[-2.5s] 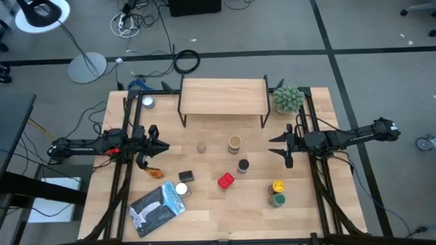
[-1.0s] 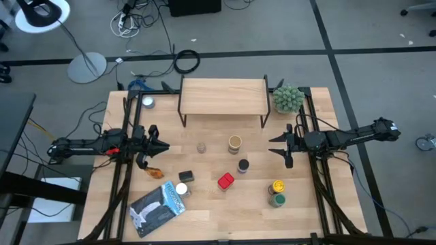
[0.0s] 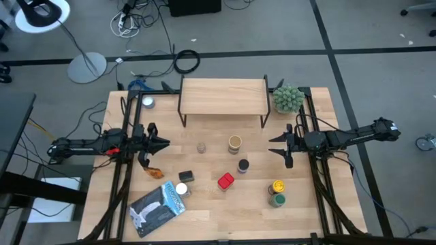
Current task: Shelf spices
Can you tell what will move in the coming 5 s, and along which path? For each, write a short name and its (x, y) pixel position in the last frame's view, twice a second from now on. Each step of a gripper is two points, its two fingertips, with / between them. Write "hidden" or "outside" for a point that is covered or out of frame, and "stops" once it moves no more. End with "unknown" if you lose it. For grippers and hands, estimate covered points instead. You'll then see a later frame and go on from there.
robot's left gripper: (170, 142)/(169, 144) (173, 141)/(173, 143) (179, 135)/(179, 137) (182, 135)/(182, 136) (188, 135)/(188, 141) (191, 138)/(191, 144) (194, 140)/(193, 145) (198, 132)/(199, 143) (205, 142)/(206, 155) (214, 154)/(220, 167) (223, 169)/(230, 182)

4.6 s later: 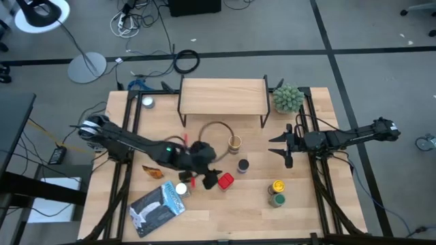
red-lidded spice container: (225, 182) hidden hidden hidden hidden hidden hidden hidden (214, 105) (205, 91) (195, 81)
robot's left gripper: (216, 158)/(222, 171) (224, 170)/(231, 183) (222, 171)/(231, 183) (222, 175)/(230, 185) (223, 176)/(229, 185) (231, 170)/(235, 180) (227, 152)/(231, 163) (217, 125)/(218, 137) (208, 96)/(210, 106) (203, 87)/(203, 96) (192, 71)/(194, 79)

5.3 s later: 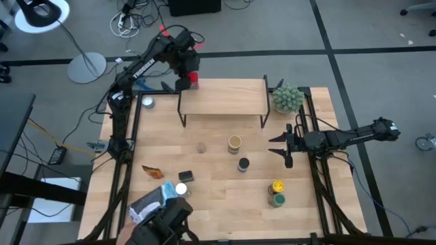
robot's left gripper: (189, 76)/(190, 84) (190, 75)/(190, 84) (192, 76)/(192, 84) (192, 76)/(193, 84) (191, 74)/(193, 85) (190, 72)/(192, 84) (191, 65)/(193, 77) (200, 69)/(201, 79) (221, 84)/(222, 95) (227, 120)/(229, 132) (203, 140)/(206, 152)

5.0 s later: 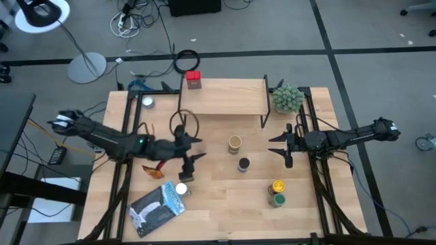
robot's left gripper: (203, 140)/(206, 152) (199, 144)/(203, 157) (198, 142)/(202, 154) (197, 141)/(200, 154) (188, 137)/(192, 149) (178, 139)/(180, 151) stops
robot's right gripper: (268, 149)/(269, 141) (268, 149)/(268, 141) (268, 149)/(268, 141) (268, 151)/(266, 143) (248, 154)/(247, 145) (230, 159)/(230, 150) (224, 155)/(225, 146) (233, 142)/(235, 134) (233, 145)/(237, 131) (235, 145)/(241, 131) (232, 150)/(238, 137)

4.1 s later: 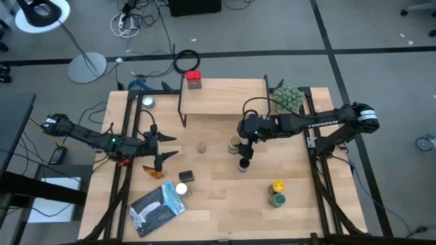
tan-lidded spice jar: (234, 145) (234, 145) (234, 145) (234, 145) (233, 145) (232, 138) (237, 120) (246, 97) (251, 83) (254, 79) (255, 81)
robot's right gripper: (234, 146)/(238, 131) (235, 148)/(241, 133) (230, 151)/(235, 137) (229, 150)/(233, 139) (229, 149)/(232, 138) (228, 143)/(232, 131) (233, 122)/(238, 109) (241, 99)/(247, 89) (248, 79)/(254, 70) (250, 81)/(254, 72) (251, 83)/(255, 73)

